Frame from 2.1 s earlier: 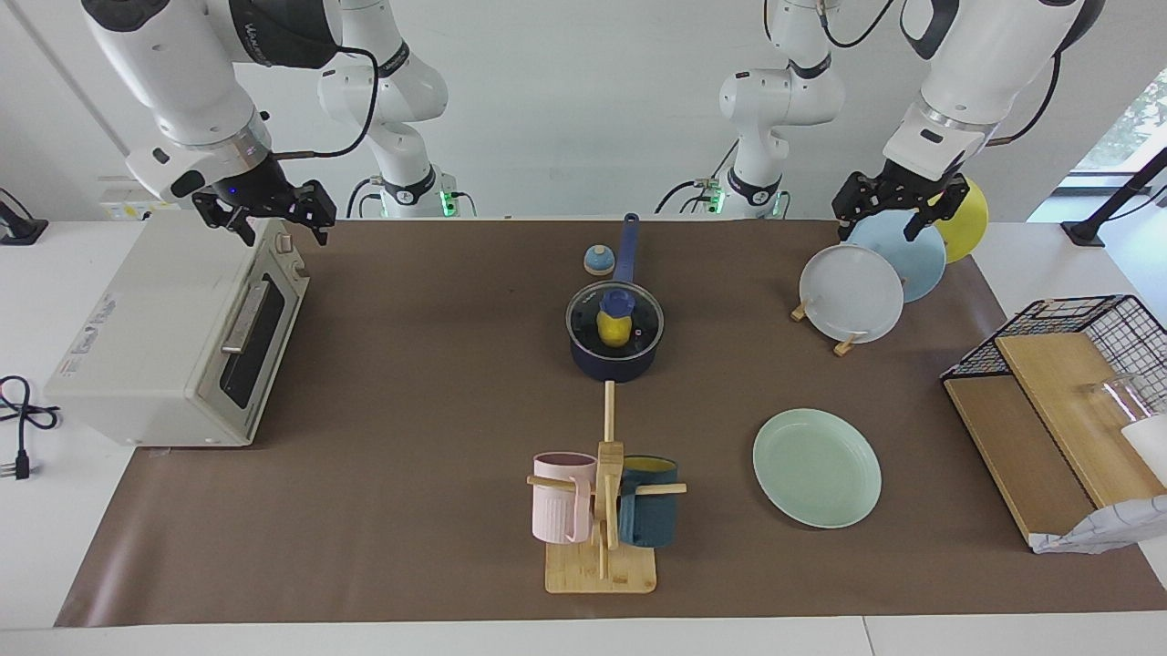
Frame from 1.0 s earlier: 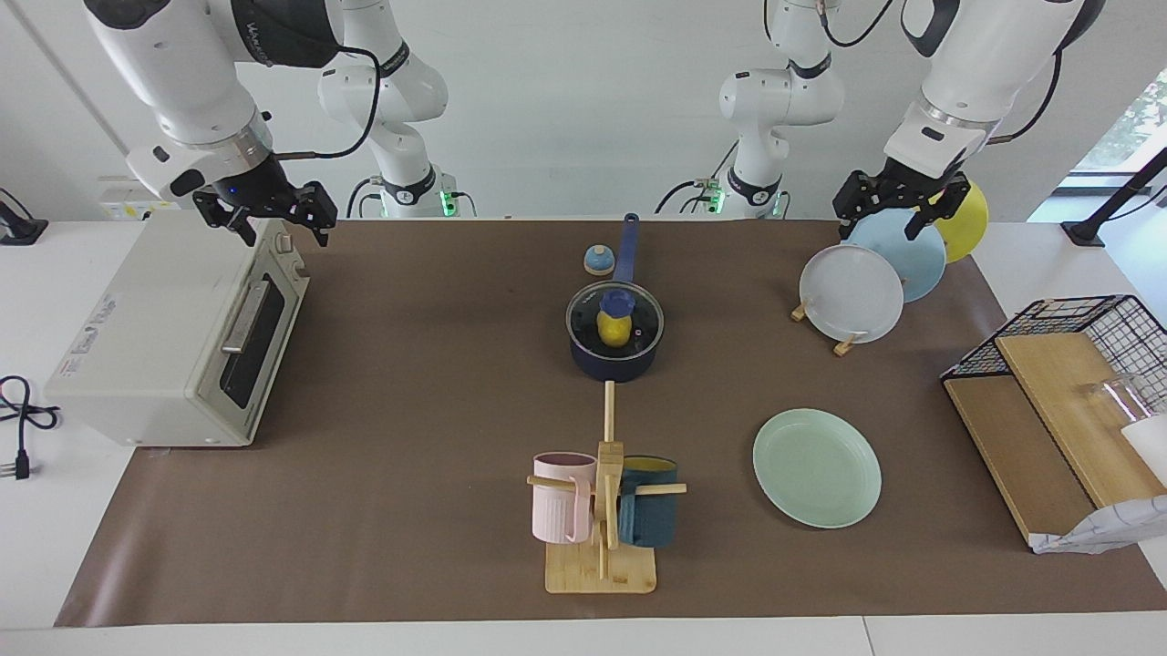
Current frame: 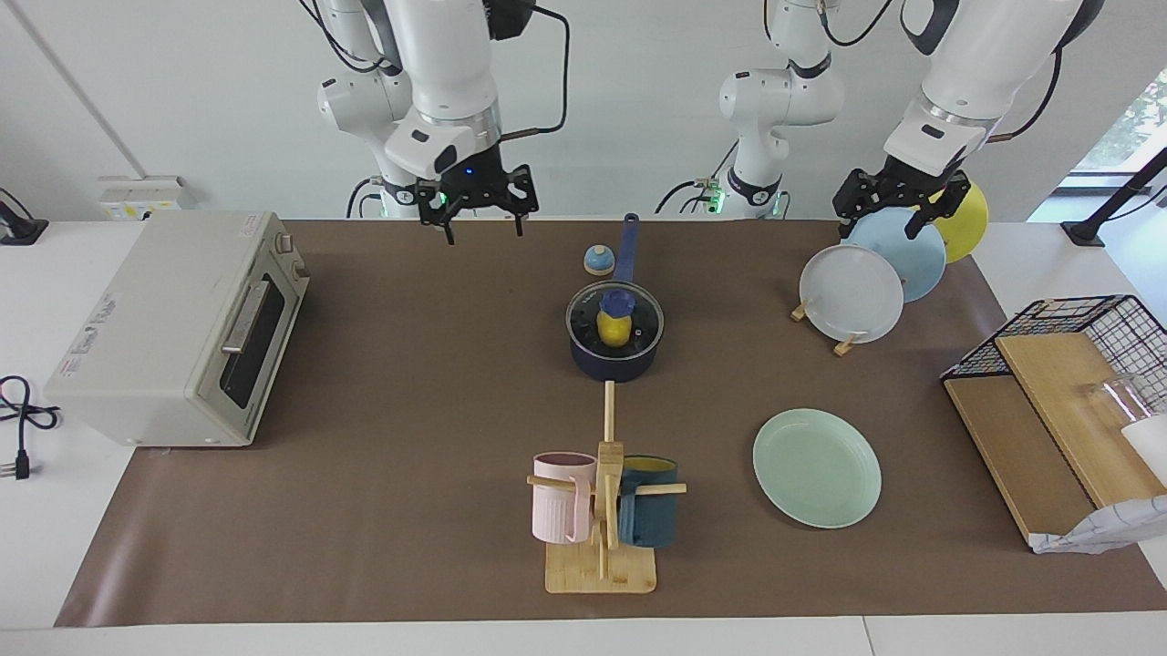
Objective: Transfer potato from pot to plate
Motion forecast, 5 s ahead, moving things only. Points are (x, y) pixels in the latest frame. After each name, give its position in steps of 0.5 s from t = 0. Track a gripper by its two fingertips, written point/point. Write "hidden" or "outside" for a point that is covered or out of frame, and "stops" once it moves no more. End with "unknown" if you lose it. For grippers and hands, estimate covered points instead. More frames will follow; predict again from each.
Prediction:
glass lid with blue knob: (615, 317) (615, 317) (615, 317) (615, 317) (615, 317) (615, 317) (615, 317) (615, 317) (615, 317) (610, 315) (550, 350)
robot's left gripper: (848, 234)/(910, 234) (849, 236)/(911, 236) (849, 236)/(911, 236) (859, 240)/(919, 239) (863, 242)/(926, 241) (854, 243)/(916, 243) (836, 241)/(898, 243) (831, 238)/(894, 240) (831, 238)/(894, 240) (829, 237)/(891, 240) (760, 246)/(820, 248)
robot's right gripper: (450, 240)/(512, 233) (566, 269)/(621, 263) (589, 285)/(641, 278) (589, 302)/(640, 295) (590, 308)/(639, 301) (592, 310)/(640, 302) (588, 313)/(636, 306) (593, 314)/(634, 308) (600, 315)/(633, 310) (595, 308)/(630, 303) (538, 338)/(575, 332)

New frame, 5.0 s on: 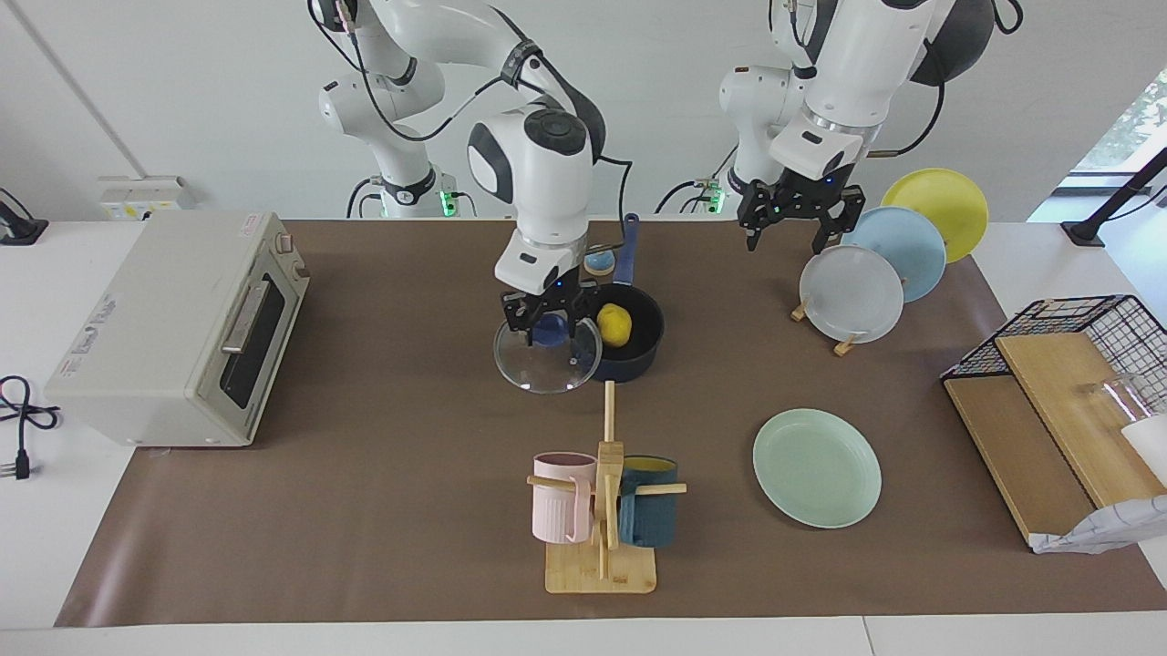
glass lid with blue knob: (547, 352) (454, 388) (412, 407) (397, 409) (385, 412) stops
yellow potato: (615, 326) (615, 326) (615, 326) (615, 326) (615, 326) (615, 326) (615, 326) (615, 326) (620, 323) (648, 312) (814, 384)
robot's left gripper: (756, 247)/(817, 249) (671, 293)/(726, 290) (621, 336)/(669, 328) (611, 333)/(657, 323) (598, 332)/(643, 321) (594, 333)/(638, 322) (590, 334)/(634, 324) (598, 334)/(625, 329) (603, 330)/(629, 324) (682, 318)/(713, 312) (812, 393)/(846, 392)
robot's right gripper: (534, 341)/(571, 334) (420, 383)/(458, 372) (392, 404)/(428, 391) (376, 407)/(412, 394) (365, 410)/(401, 397) (348, 399)/(402, 381) (345, 315)/(407, 302) (332, 240)/(398, 227) (300, 229)/(369, 218) (298, 245)/(365, 236) (286, 245)/(353, 237)

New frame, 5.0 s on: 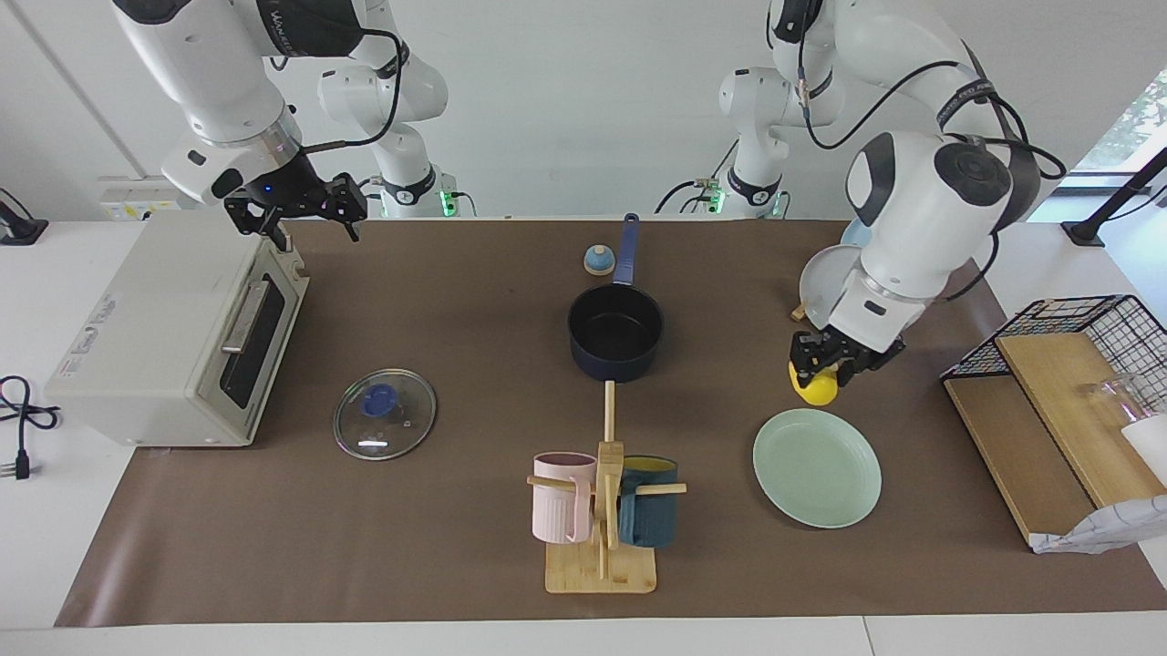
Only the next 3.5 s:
yellow potato: (813, 379) (825, 441) (822, 462) (812, 465) (799, 462) (787, 463) stops
robot's left gripper: (805, 384)/(839, 383) (812, 467)/(844, 468) (807, 469)/(839, 471) (812, 451)/(870, 455) (865, 325)/(930, 326) (866, 226)/(928, 226) (853, 222)/(913, 223) (851, 221)/(912, 221)
robot's right gripper: (287, 245)/(354, 237) (269, 244)/(337, 238) (269, 242)/(337, 235) (259, 235)/(329, 230) stops

